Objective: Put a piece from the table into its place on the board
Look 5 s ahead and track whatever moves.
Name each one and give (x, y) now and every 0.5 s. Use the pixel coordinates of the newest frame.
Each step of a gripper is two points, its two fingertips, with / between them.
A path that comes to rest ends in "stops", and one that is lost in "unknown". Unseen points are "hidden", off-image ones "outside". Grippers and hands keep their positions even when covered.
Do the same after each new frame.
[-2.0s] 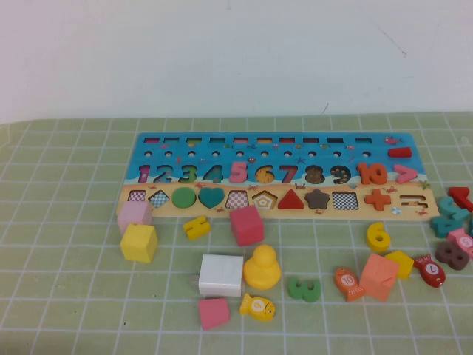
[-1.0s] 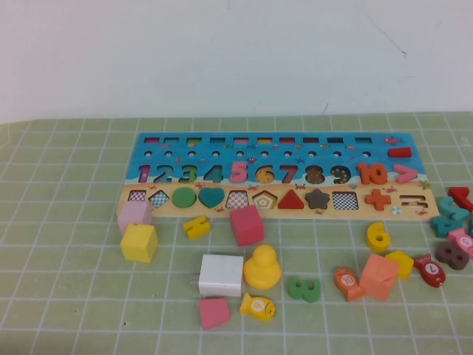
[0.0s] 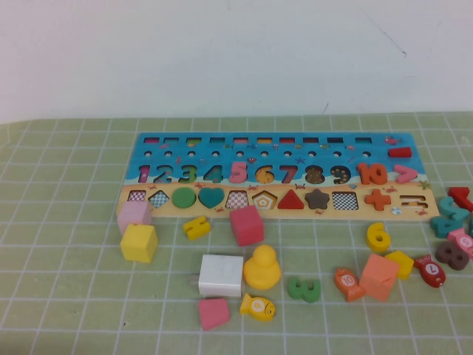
yellow number six piece: (378, 237) (378, 237) (378, 237) (378, 237) (378, 237) (379, 237) (362, 226) (317, 199) (273, 172) (265, 168) (265, 171)
black robot gripper: outside outside outside outside (374, 223)/(403, 218) (366, 244)/(396, 239) (350, 234)/(375, 230) (306, 207)/(330, 201) (263, 179)/(284, 172) (255, 175)/(275, 168) (255, 177)/(276, 171)

